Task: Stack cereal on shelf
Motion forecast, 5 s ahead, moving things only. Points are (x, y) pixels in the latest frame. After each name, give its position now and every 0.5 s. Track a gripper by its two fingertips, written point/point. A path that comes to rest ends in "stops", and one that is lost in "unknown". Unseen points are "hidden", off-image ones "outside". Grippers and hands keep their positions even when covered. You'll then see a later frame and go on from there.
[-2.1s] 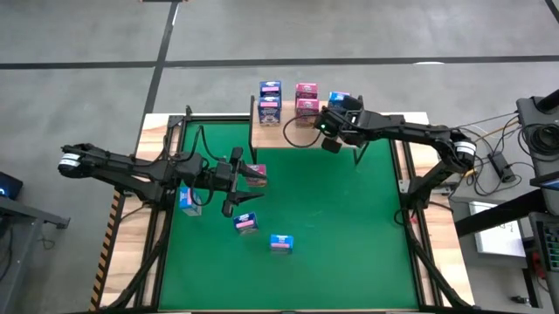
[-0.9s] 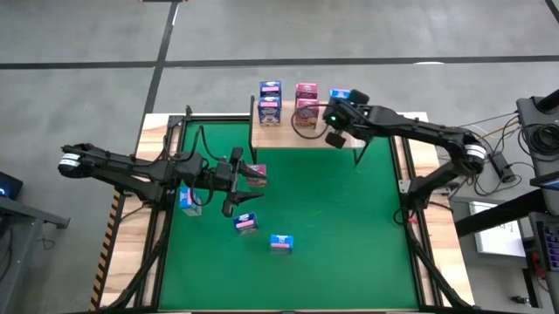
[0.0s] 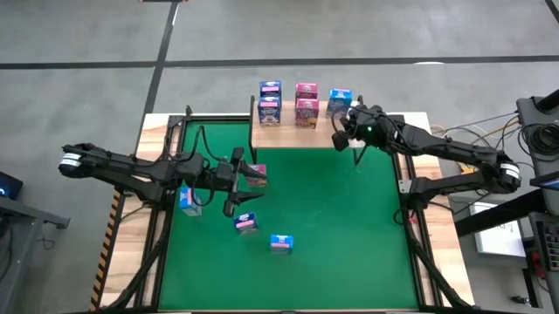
robot's left gripper: (268, 178)/(265, 193) (268, 178)/(265, 193) (268, 178)/(266, 194) (271, 178)/(269, 193) (275, 182)/(274, 196) (273, 193)/(275, 204) (270, 189)/(271, 203) (263, 170)/(263, 185) (259, 165)/(260, 178) stops
robot's right gripper: (339, 120)/(339, 120) (343, 114)/(343, 114) (341, 119)/(341, 119) (331, 141)/(331, 141) (326, 150)/(326, 150) (328, 149)/(328, 149) (329, 150)/(329, 150) (339, 152)/(339, 152) stops

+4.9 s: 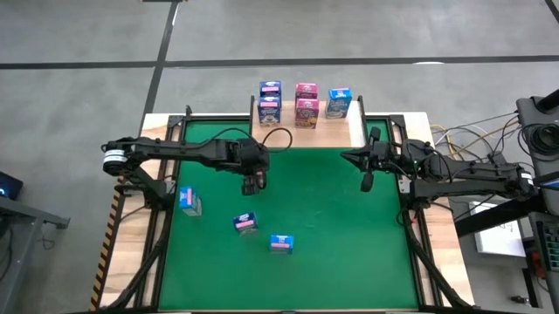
pink cereal box: (256, 175) (256, 175) (256, 175) (256, 175) (268, 165) (299, 140) (303, 135) (299, 134) (296, 133) stops
robot's left gripper: (259, 163)/(260, 177) (257, 165)/(258, 178) (258, 168)/(259, 181) (258, 170)/(259, 179) (265, 167)/(266, 177) (295, 135)/(296, 146) (299, 128)/(302, 138) (298, 124)/(300, 134) (297, 120)/(300, 133) (298, 113)/(301, 125) (300, 117)/(303, 129)

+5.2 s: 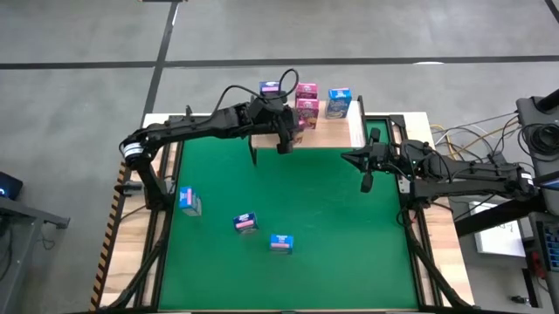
pink cereal box: (293, 130) (294, 130) (293, 130) (292, 130) (292, 130) (292, 130) (299, 130) (302, 129) (307, 128) stops
robot's left gripper: (301, 119)/(303, 129) (303, 120)/(304, 130) (301, 117)/(302, 130) (286, 127)/(287, 139) (274, 142)/(274, 142) (276, 134)/(276, 134) (285, 130)/(285, 130) (291, 127)/(291, 127) (295, 132)/(295, 132) (297, 128)/(297, 128) (301, 140)/(301, 140)

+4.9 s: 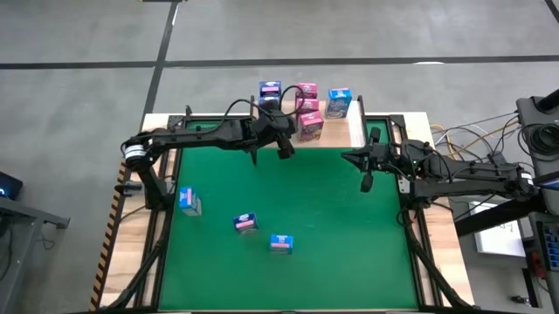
robot's left gripper: (294, 126)/(294, 126) (306, 133)/(306, 133) (301, 126)/(301, 126) (294, 135)/(294, 135) (291, 139)/(291, 139) (288, 140)/(288, 140) (274, 141)/(274, 141) (270, 143)/(270, 143) (251, 161)/(251, 161) (203, 190)/(203, 190) (191, 188)/(197, 190)
robot's right gripper: (340, 154)/(340, 154) (340, 154)/(340, 154) (340, 154)/(340, 154) (338, 150)/(338, 150) (332, 135)/(332, 135) (327, 116)/(327, 116) (320, 113)/(320, 113) (320, 113)/(320, 113) (328, 133)/(328, 133) (323, 167)/(323, 167) (322, 170)/(322, 170)

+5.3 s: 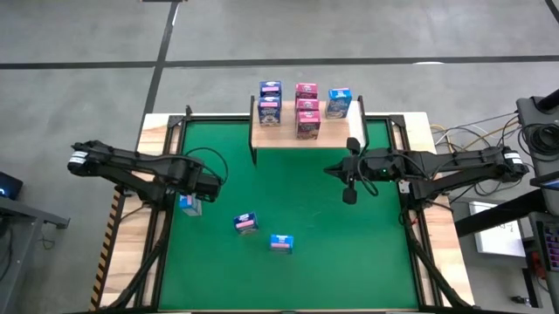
light blue cereal box: (190, 201) (190, 201) (192, 201) (227, 192) (267, 181) (305, 169) (329, 139) (336, 132) (339, 131) (339, 131) (332, 132)
robot's left gripper: (186, 187)/(199, 192) (178, 194)/(193, 199) (181, 197)/(196, 201) (186, 198)/(196, 201) (233, 188)/(238, 194) (295, 162)/(297, 173) (318, 134)/(319, 145) (326, 125)/(328, 134) stops
robot's right gripper: (322, 171)/(322, 171) (323, 171)/(323, 171) (323, 171)/(323, 171) (323, 171)/(323, 171) (334, 171)/(334, 171) (341, 176)/(341, 176) (346, 182)/(346, 182) (351, 188)/(351, 188) stops

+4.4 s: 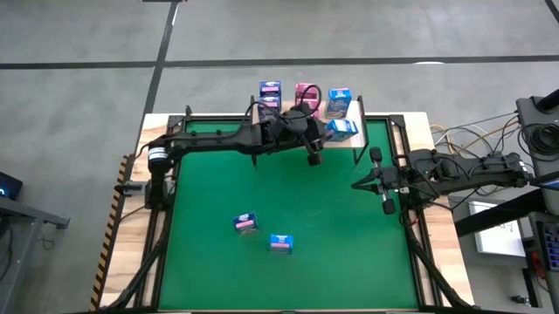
light blue cereal box: (341, 131) (334, 132) (327, 133) (321, 134) (321, 134) (322, 133) (324, 129) stops
robot's left gripper: (329, 126)/(332, 136) (328, 122)/(332, 133) (329, 121)/(331, 129) (329, 122)/(331, 129) (329, 122)/(331, 129) (329, 122)/(332, 129) (333, 121)/(336, 128) (324, 131)/(326, 139) (306, 151)/(306, 159) (285, 150)/(287, 158) (283, 141)/(285, 148)
robot's right gripper: (351, 187)/(351, 187) (350, 185)/(350, 185) (343, 176)/(343, 176) (317, 166)/(317, 166) (306, 161)/(306, 161) (310, 146)/(310, 146) (316, 139)/(316, 139) (321, 136)/(321, 136) (318, 156)/(318, 156) (326, 145)/(326, 145) (326, 114)/(326, 114)

